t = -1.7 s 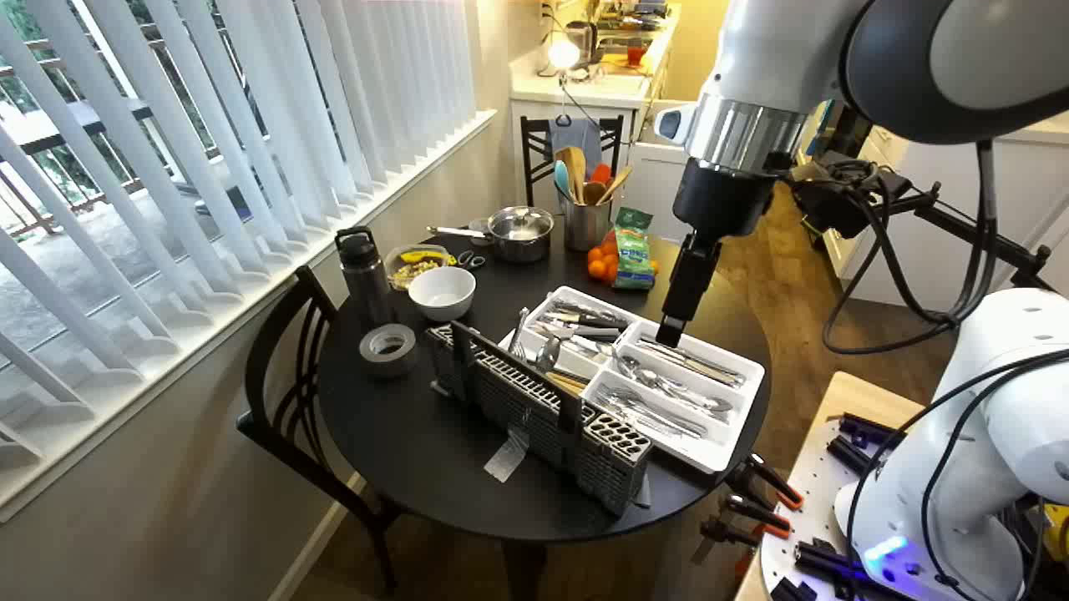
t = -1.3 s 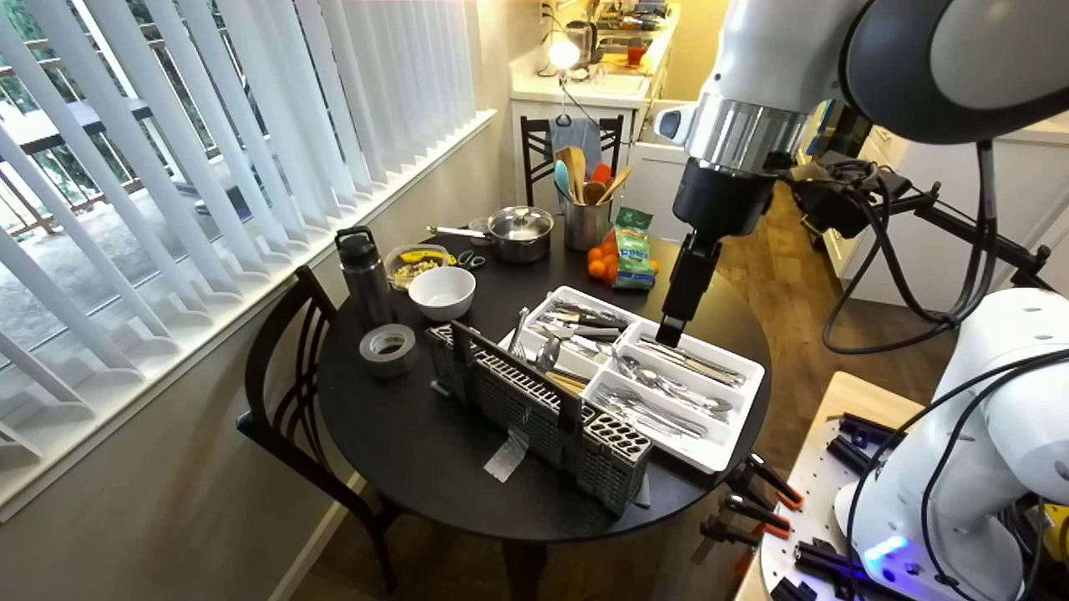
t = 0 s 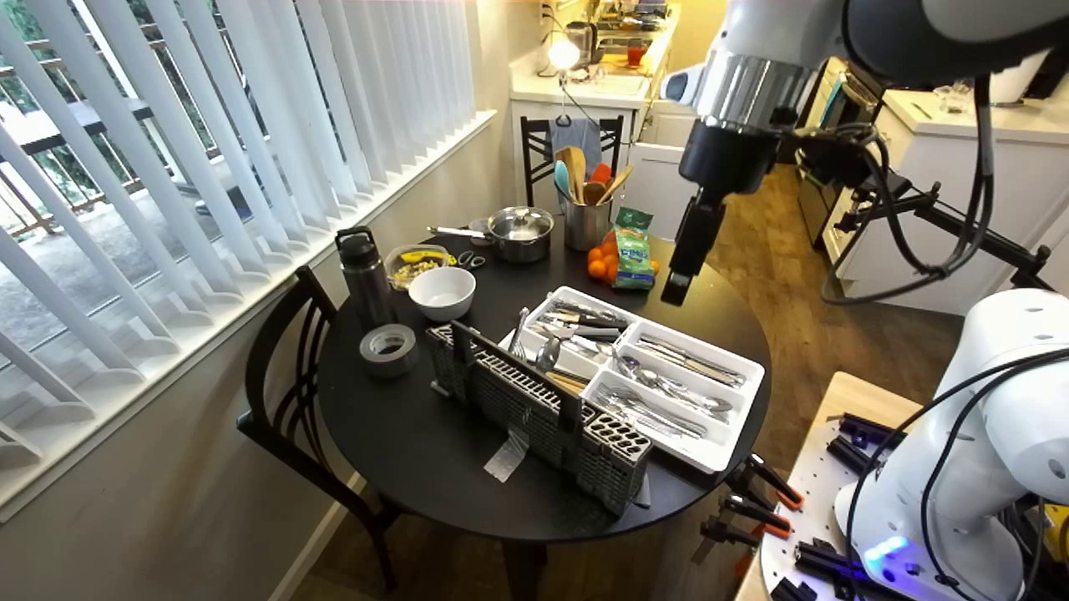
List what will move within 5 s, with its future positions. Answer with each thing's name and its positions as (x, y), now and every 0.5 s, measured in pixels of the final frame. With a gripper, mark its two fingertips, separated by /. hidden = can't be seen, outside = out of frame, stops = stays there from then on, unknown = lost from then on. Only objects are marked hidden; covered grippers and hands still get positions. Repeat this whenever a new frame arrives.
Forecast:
gripper: (683, 270)/(670, 300) (653, 209)/(659, 218) (614, 242)/(614, 255) (613, 241)/(610, 254) (587, 257)/(573, 262) (575, 298)/(561, 301) (569, 312)/(559, 323) (566, 313)/(557, 326) (558, 341)/(548, 351) (540, 364)/(533, 377) (534, 358)/(523, 372)

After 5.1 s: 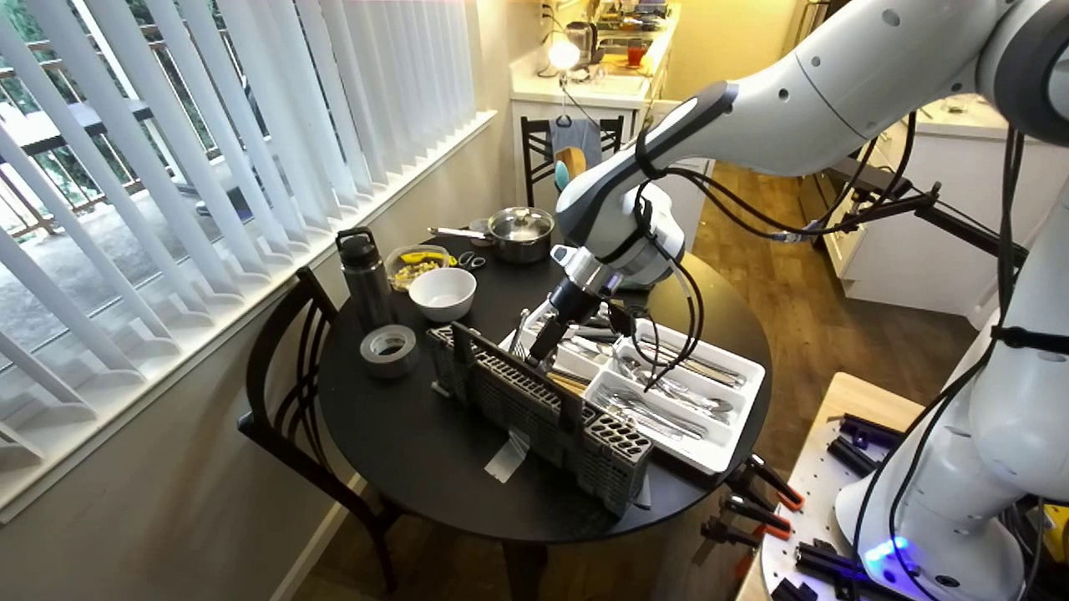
gripper: (534, 359)/(523, 373) (536, 356)/(526, 367) (545, 351)/(532, 356) (548, 351)/(530, 352) (551, 354)/(528, 352) (568, 358)/(542, 357) (560, 353)/(542, 353) (553, 352)/(548, 352) (544, 349)/(542, 349) (541, 344)/(540, 345) (535, 343)/(533, 343)

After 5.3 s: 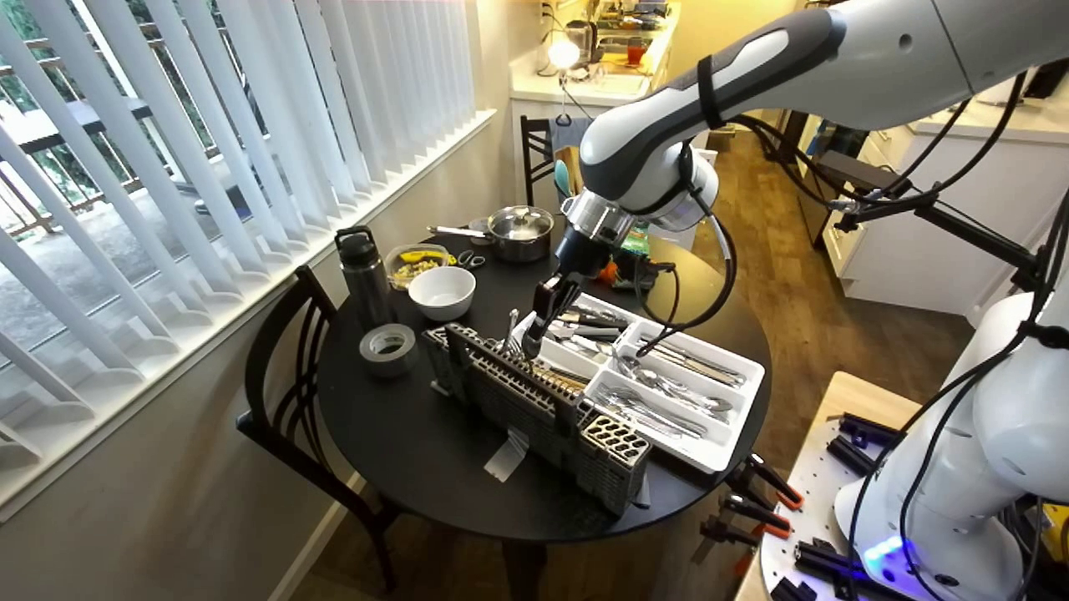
gripper: (535, 338)/(534, 338) (541, 329)/(540, 330) (544, 327)/(543, 328) (552, 327)/(551, 327) (547, 326)/(547, 326) (548, 322)/(547, 322) (569, 327)/(569, 327) (551, 324)/(551, 325) (518, 314)/(518, 314) (521, 317)/(521, 318) (529, 329)/(530, 329)

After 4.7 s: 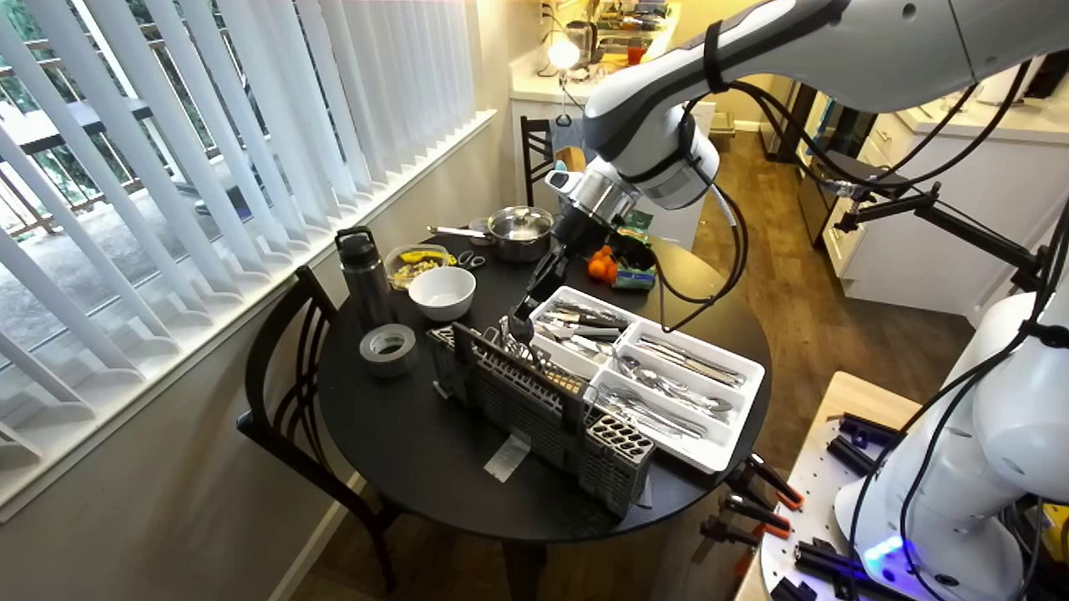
metal spoon: (528, 354) (542, 364) (548, 362) (543, 359) (536, 347) (524, 329) (501, 301) (489, 281) (515, 275) (557, 282) (579, 296)
gripper: (520, 318)/(520, 319) (550, 333)/(550, 333) (578, 335)/(578, 336) (573, 332)/(574, 333) (564, 319)/(566, 320) (522, 290)/(523, 290) (490, 246)/(490, 246) (490, 244)/(490, 244) (495, 239)/(495, 239) (546, 251)/(546, 252) (571, 264)/(570, 265)

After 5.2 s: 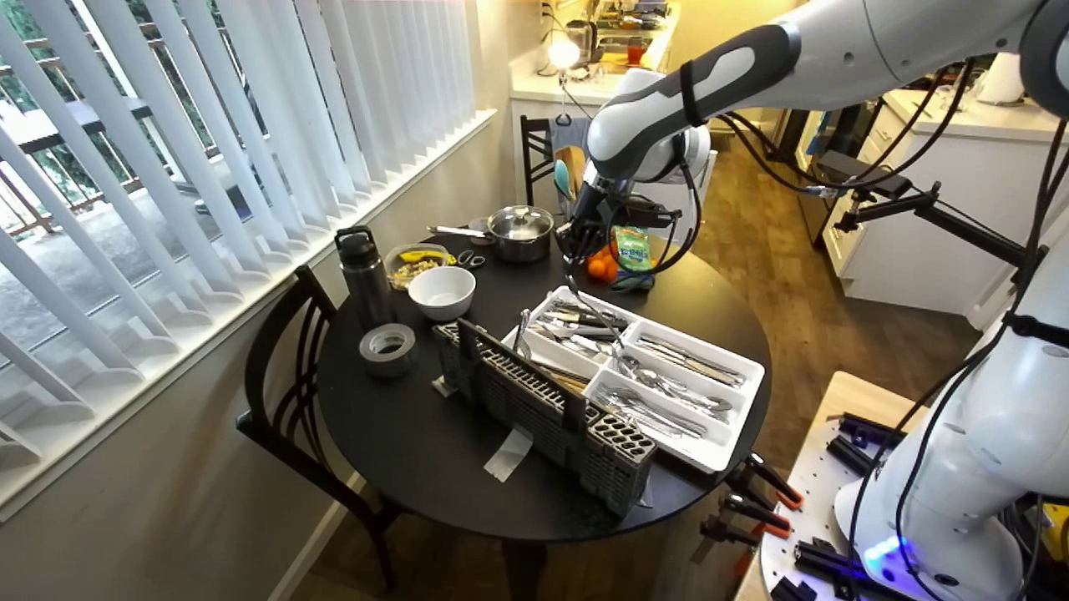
metal spoon: (588, 302) (596, 316) (600, 329) (603, 335) (614, 351) (626, 363) (637, 372) stops
gripper: (569, 273)/(568, 273) (578, 294)/(577, 294) (584, 305)/(582, 305) (584, 307)/(582, 307) (597, 329)/(595, 329) (602, 342)/(601, 343) (611, 359)/(610, 360) (616, 363)/(608, 366) (618, 346)/(589, 356) (612, 313)/(575, 326) (592, 304)/(559, 318)

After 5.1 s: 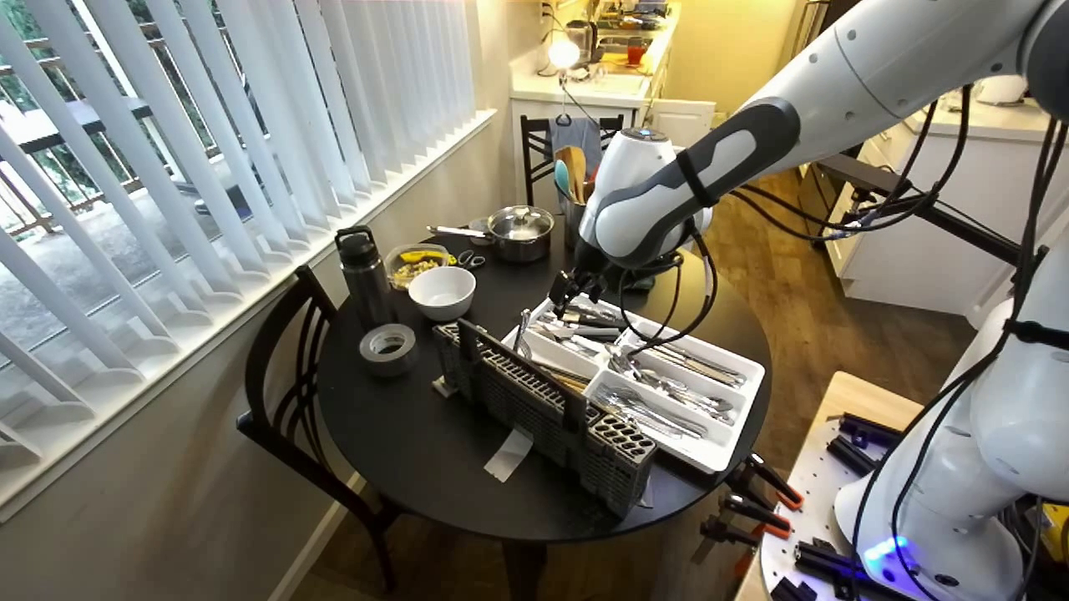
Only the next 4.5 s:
gripper: (592, 302)/(560, 315) (597, 293)/(566, 302) (581, 292)/(544, 281) (581, 294)/(542, 272) (581, 294)/(541, 271) (573, 302)/(536, 271) (572, 329)/(537, 296) (543, 289)/(514, 251) (552, 275)/(527, 242) (552, 278)/(527, 244)

